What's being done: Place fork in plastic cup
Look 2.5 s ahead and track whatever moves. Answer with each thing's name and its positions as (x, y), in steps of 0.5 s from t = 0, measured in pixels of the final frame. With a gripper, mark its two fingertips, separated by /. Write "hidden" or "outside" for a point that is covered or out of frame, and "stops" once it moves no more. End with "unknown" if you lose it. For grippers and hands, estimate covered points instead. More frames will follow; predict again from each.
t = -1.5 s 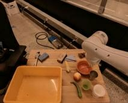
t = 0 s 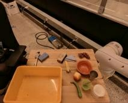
clear plastic fork: (92, 81) (92, 82) (91, 82) (88, 83) (85, 83) (85, 83)
green plastic cup: (86, 85) (86, 85) (86, 85) (85, 85) (82, 85) (82, 85)
robot's right gripper: (105, 78)/(104, 77) (104, 80)/(103, 79) (102, 79)/(101, 78) (97, 80)/(96, 79) (96, 81)/(93, 78) (100, 84)/(90, 74)

